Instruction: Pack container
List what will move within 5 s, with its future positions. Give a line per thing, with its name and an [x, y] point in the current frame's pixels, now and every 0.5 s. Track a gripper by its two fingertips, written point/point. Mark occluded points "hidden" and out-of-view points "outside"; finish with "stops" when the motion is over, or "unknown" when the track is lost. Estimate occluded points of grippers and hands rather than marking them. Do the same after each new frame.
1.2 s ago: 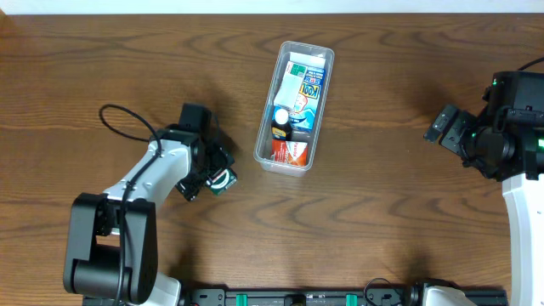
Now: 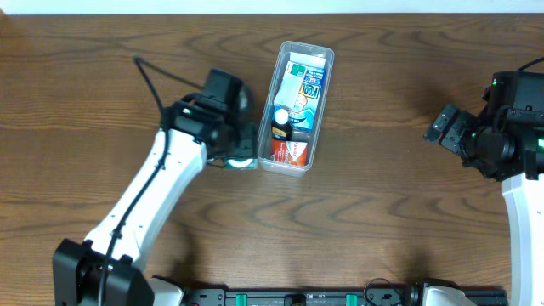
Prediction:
small green box with white circle label: [241, 157] hidden hidden hidden [283, 146] stops
robot's left gripper: [232, 146]/[257, 146] [270, 129]/[294, 138] [269, 133]/[296, 144] [260, 133]/[290, 145] [158, 140]/[214, 145] [130, 161]/[190, 163] [112, 169]/[168, 160] [131, 203]/[177, 192] [142, 216]/[184, 206] stops

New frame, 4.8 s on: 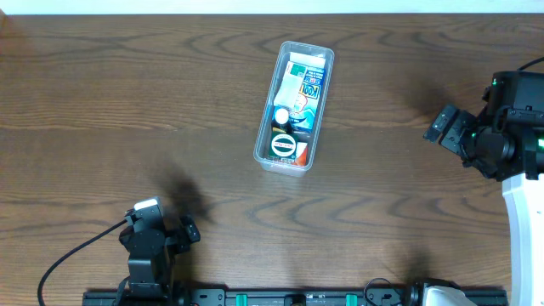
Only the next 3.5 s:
robot's right gripper: [433, 126]/[475, 152] [459, 124]/[506, 150] [411, 181]/[459, 180] [398, 195]/[442, 196] stops

